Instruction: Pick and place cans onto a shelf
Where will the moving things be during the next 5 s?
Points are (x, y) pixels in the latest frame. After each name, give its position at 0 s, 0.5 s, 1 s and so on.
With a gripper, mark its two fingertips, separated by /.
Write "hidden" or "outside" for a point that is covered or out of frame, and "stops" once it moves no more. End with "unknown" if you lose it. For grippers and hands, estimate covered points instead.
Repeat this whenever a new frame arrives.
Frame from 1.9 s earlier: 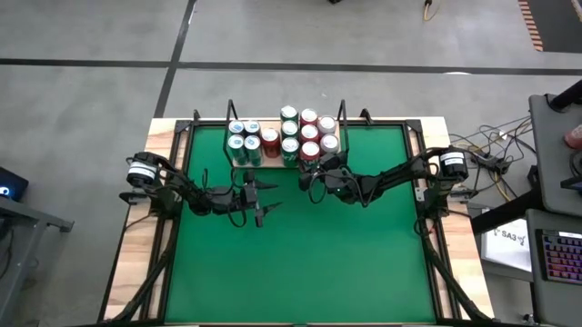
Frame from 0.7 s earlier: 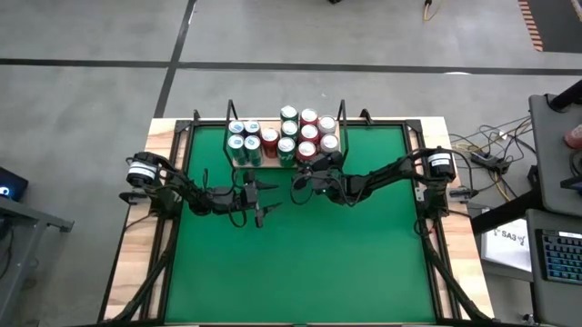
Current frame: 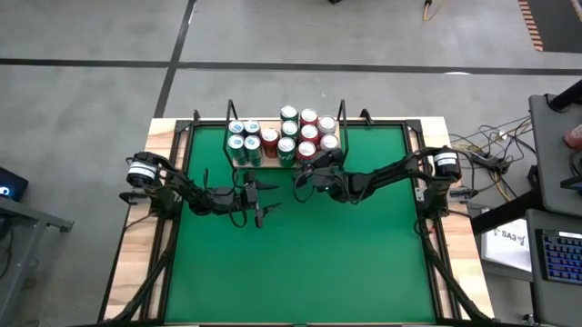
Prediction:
robot's right gripper: (296, 156)/(313, 147) (295, 150)/(312, 139) (296, 165)/(304, 152) (302, 152)/(302, 151) (308, 151)/(308, 151) (309, 149)/(309, 149) (311, 144)/(311, 144) (314, 146)/(314, 146) (313, 145)/(313, 145) (308, 162)/(308, 162) (309, 160)/(309, 160)

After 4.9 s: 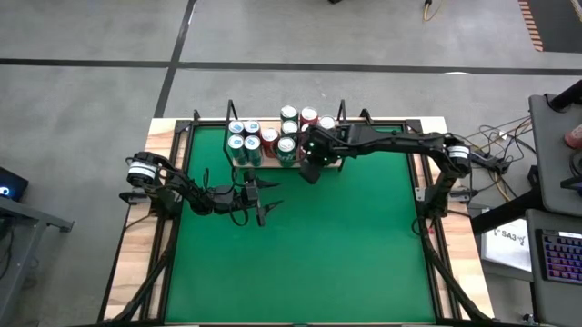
robot's left gripper: (280, 185)/(283, 200) (280, 185)/(283, 200) (280, 185)/(283, 200) (280, 185)/(283, 200) (280, 185)/(283, 200) (280, 185)/(283, 199) (280, 185)/(283, 199) (280, 185)/(283, 199) (280, 184)/(283, 198) (279, 182)/(283, 197) (268, 171)/(272, 187)
robot's right gripper: (309, 160)/(309, 160) (307, 158)/(307, 158) (285, 147)/(285, 147) (288, 145)/(288, 145) (290, 146)/(290, 146) (284, 141)/(284, 141) (287, 143)/(287, 143) (287, 140)/(287, 140) (294, 135)/(294, 135) (316, 121)/(316, 121) (310, 124)/(310, 123)

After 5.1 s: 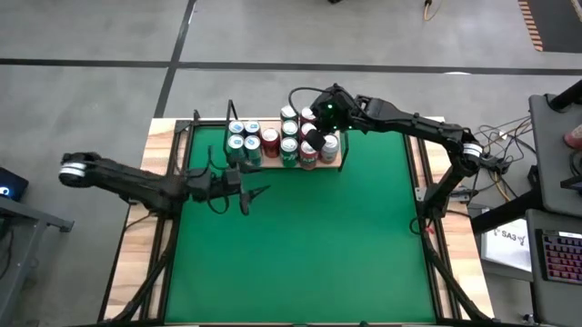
robot's left gripper: (267, 169)/(271, 184) (264, 137)/(264, 140) (276, 135)/(276, 135) (272, 138)/(272, 138) (273, 138)/(273, 138) (272, 140)/(272, 140) (273, 140)/(273, 140) (273, 141)/(273, 141) (272, 135)/(272, 135) (273, 141)/(273, 141) (272, 141)/(272, 141)
robot's right gripper: (311, 123)/(311, 123) (317, 133)/(317, 133) (327, 142)/(327, 142) (328, 148)/(328, 148) stops

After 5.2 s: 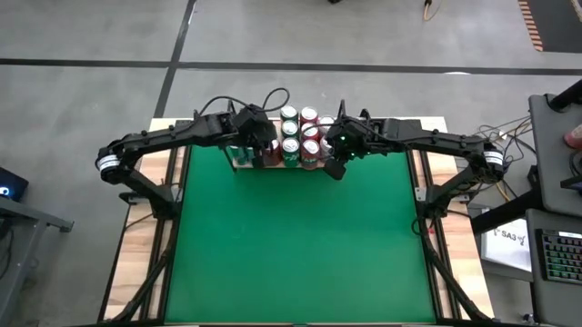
robot's left gripper: (272, 139)/(272, 139) (275, 159)/(275, 159) (274, 166)/(274, 166) (274, 165)/(274, 165) (276, 168)/(276, 168) (267, 166)/(267, 166) (225, 162)/(225, 162) (226, 157)/(226, 157) (225, 152)/(225, 152) (225, 151)/(225, 151) (229, 165)/(229, 165)
robot's right gripper: (329, 152)/(329, 152) (314, 164)/(314, 164) (308, 158)/(308, 158) (314, 152)/(314, 152) (327, 140)/(327, 140) (327, 140)/(327, 140) (324, 151)/(324, 151) (323, 153)/(323, 153) (323, 153)/(323, 153) (323, 153)/(323, 153) (316, 169)/(316, 169)

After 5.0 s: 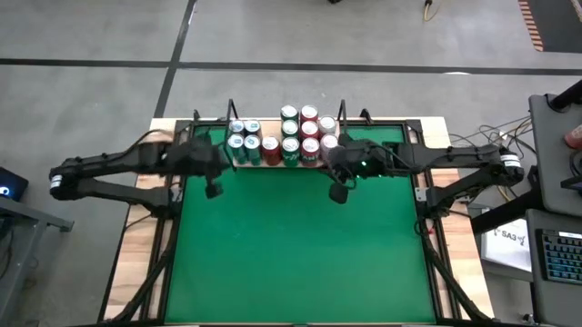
robot's left gripper: (229, 165)/(229, 165) (228, 185)/(228, 185) (216, 181)/(216, 181) (224, 189)/(224, 189) (229, 194)/(229, 194) (232, 191)/(232, 191) stops
robot's right gripper: (316, 169)/(316, 169) (336, 173)/(336, 173) (353, 178)/(353, 178) (371, 182)/(371, 182) (371, 194)/(371, 194) (365, 197)/(365, 197) stops

